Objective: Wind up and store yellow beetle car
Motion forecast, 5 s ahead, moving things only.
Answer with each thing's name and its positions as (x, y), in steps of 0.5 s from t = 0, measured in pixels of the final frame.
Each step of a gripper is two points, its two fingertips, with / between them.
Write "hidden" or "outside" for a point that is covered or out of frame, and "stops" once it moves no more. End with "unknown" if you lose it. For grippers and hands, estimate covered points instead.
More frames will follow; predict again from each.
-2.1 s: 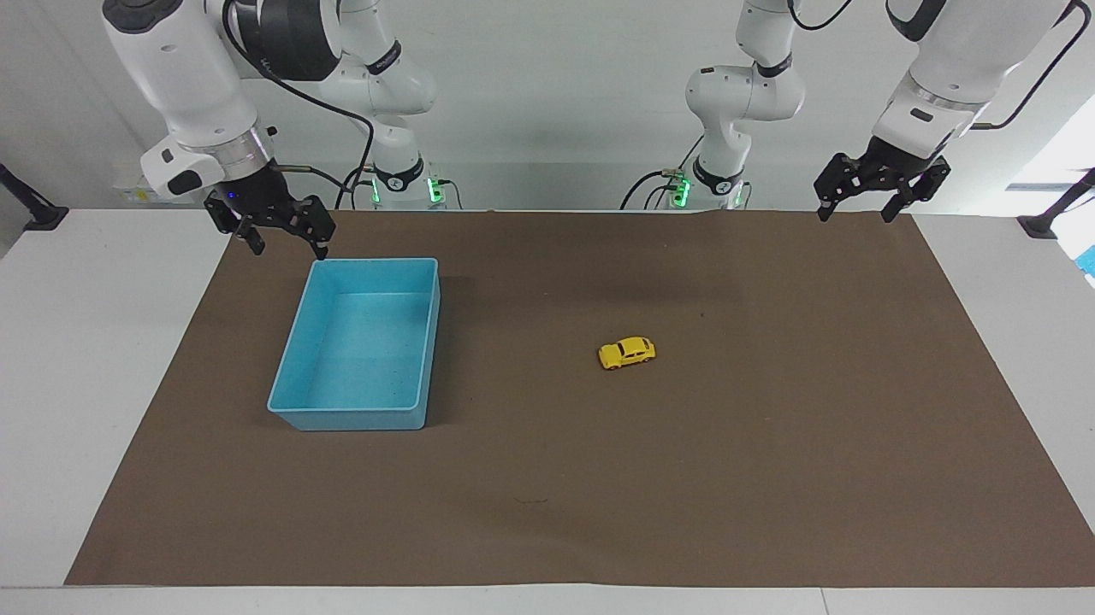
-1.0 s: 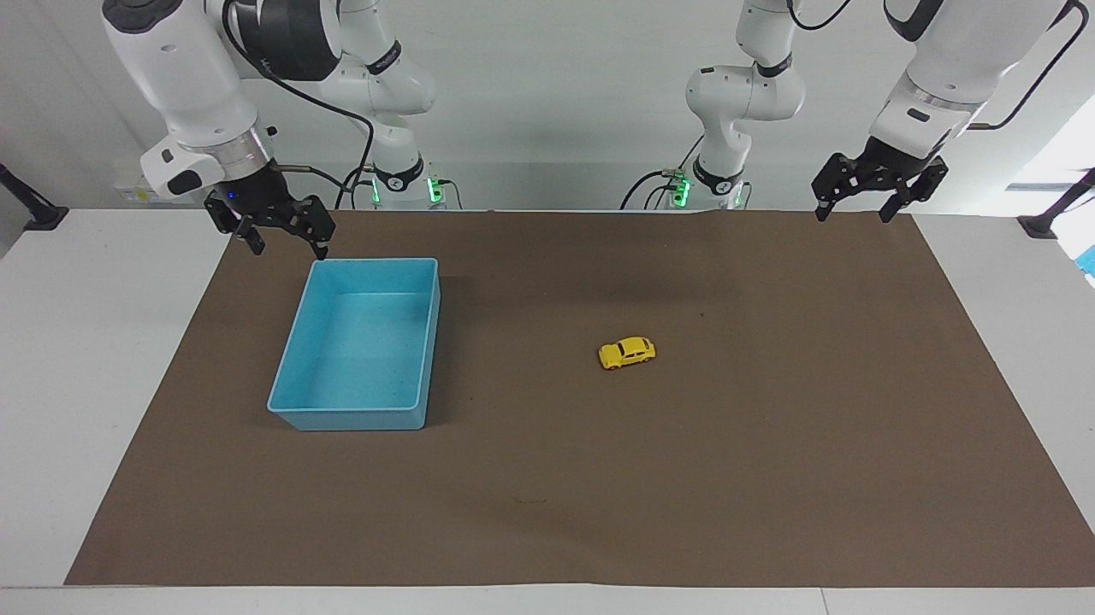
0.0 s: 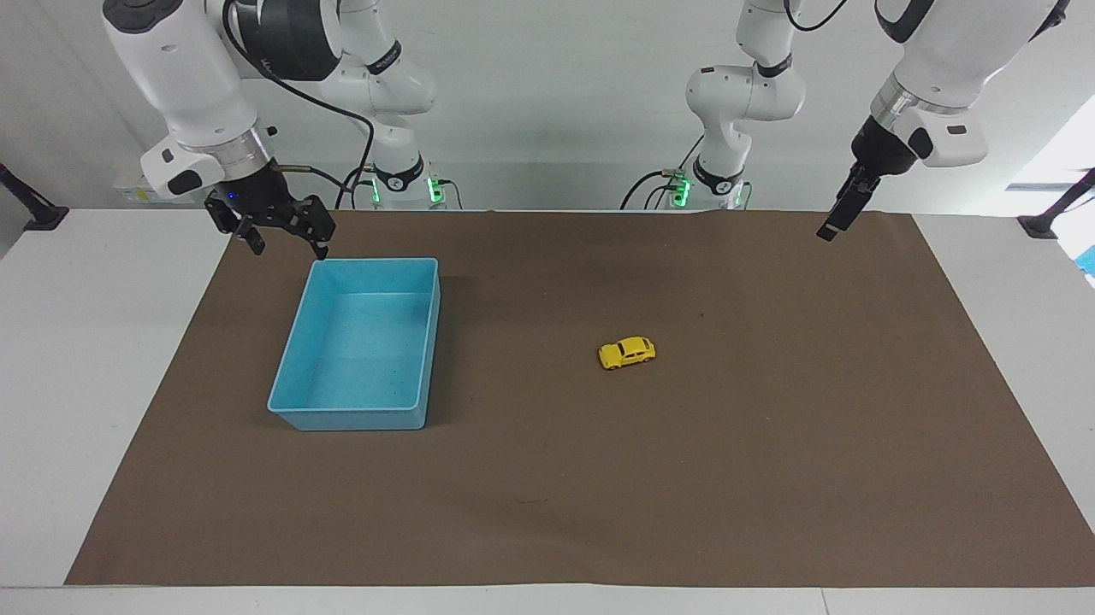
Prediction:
yellow toy beetle car: (626, 352) (626, 352) (626, 352) (626, 352) (626, 352) (626, 352) (626, 352) (621, 350) (608, 344) (623, 345) (656, 343)
robot's left gripper: (827, 236)/(843, 200) (821, 252)/(802, 208) (741, 291)/(718, 249) (646, 336)/(632, 295) (645, 360)/(629, 321) (651, 362)/(628, 325) (641, 373)/(616, 339) (624, 364)/(615, 346) (606, 357)/(601, 339) (627, 357)/(620, 339) (669, 357)/(662, 339)

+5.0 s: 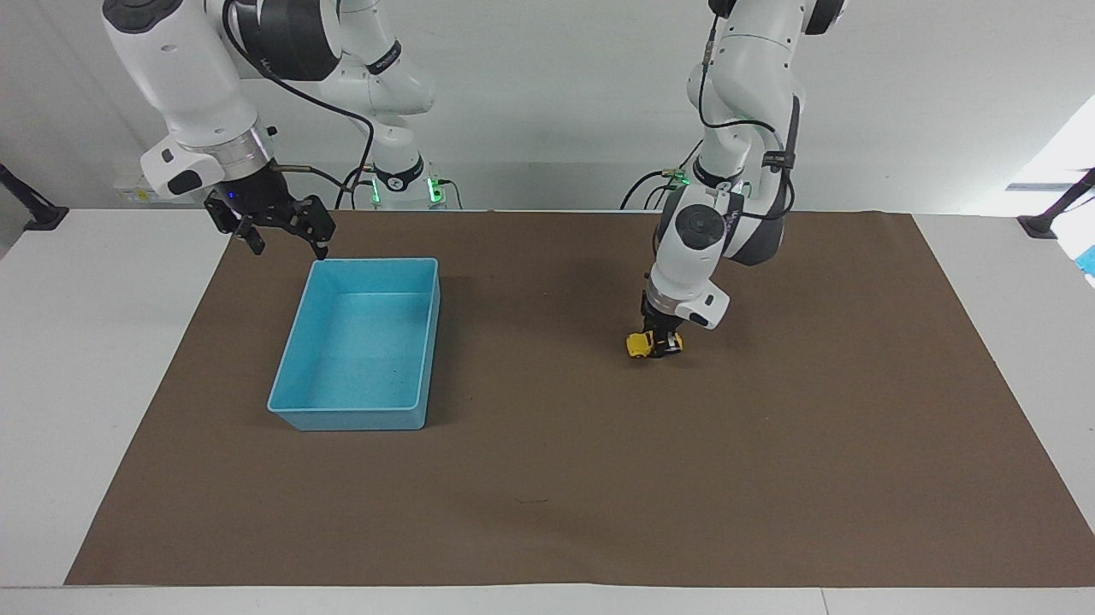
yellow toy beetle car: (654, 343) (684, 345) (710, 345) (633, 353) (482, 369) (459, 372) stops
robot's left gripper: (666, 357)/(658, 338) (700, 359)/(693, 340) (717, 363)/(708, 341) (725, 360)/(710, 319) (731, 361)/(714, 319) (735, 365)/(725, 322) (737, 345)/(749, 307) (746, 317)/(783, 295) (773, 289)/(824, 284) (803, 230)/(861, 232) (818, 220)/(877, 222)
robot's right gripper: (262, 249)/(321, 254) (262, 249)/(321, 254) (262, 249)/(321, 254) (262, 249)/(321, 254) (262, 249)/(321, 254) (262, 249)/(321, 254) (287, 251)/(344, 259) (369, 265)/(411, 291) (402, 297)/(426, 336) (428, 320)/(436, 363) (456, 349)/(457, 390)

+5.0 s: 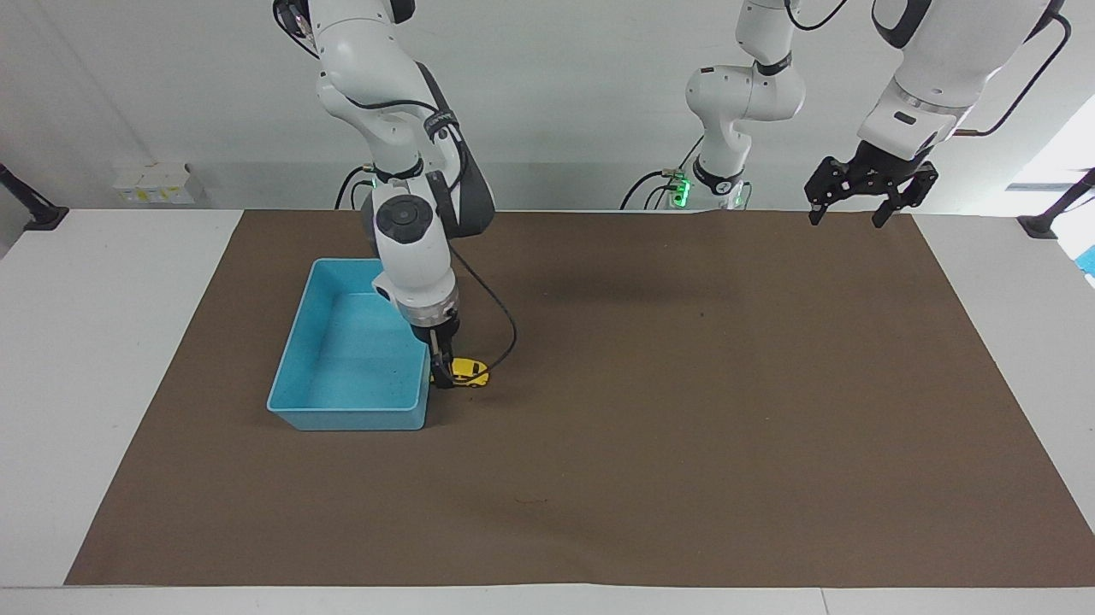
yellow toy beetle car: (459, 372) (459, 372) (465, 371) (461, 344) (443, 313) (399, 318) (360, 314) (353, 312) (361, 317) (369, 326) (375, 331)
robot's left gripper: (818, 220)/(877, 222) (831, 207)/(892, 211) (834, 219)/(895, 225) stops
robot's right gripper: (452, 347)/(454, 388) (463, 354)/(463, 393) (469, 363)/(469, 384) (466, 335)/(466, 358) (450, 296)/(456, 317) (406, 304)/(419, 322) (346, 302)/(367, 314) (347, 300)/(372, 302) (356, 314)/(381, 312) (360, 329)/(392, 327) (325, 316)/(373, 314)

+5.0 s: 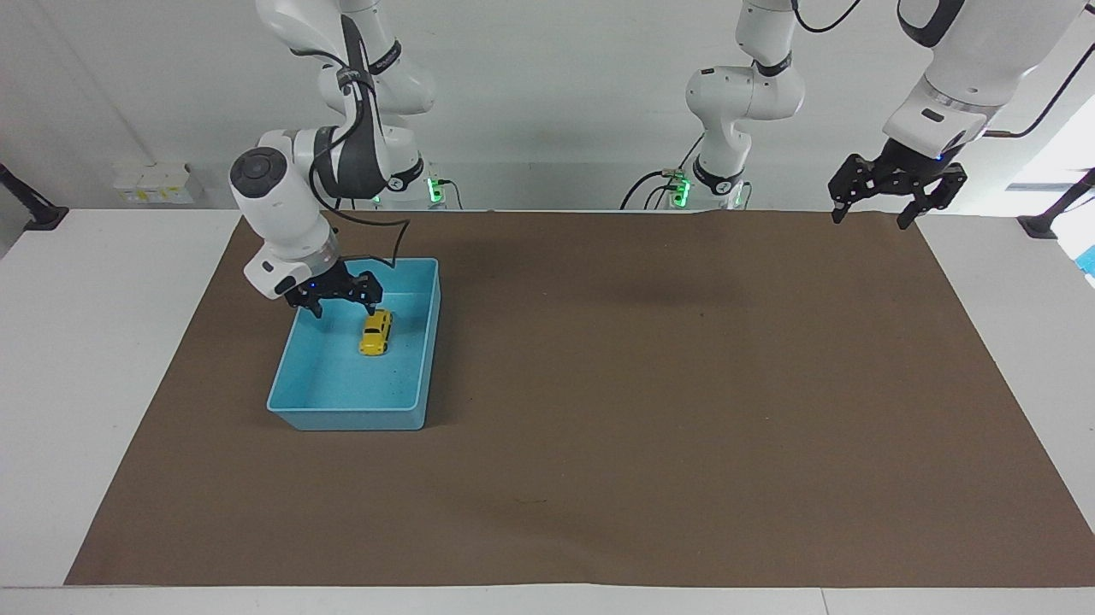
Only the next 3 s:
robot's right gripper: (323, 315)/(371, 312) (281, 276)/(335, 280) (258, 220)/(316, 228) stops

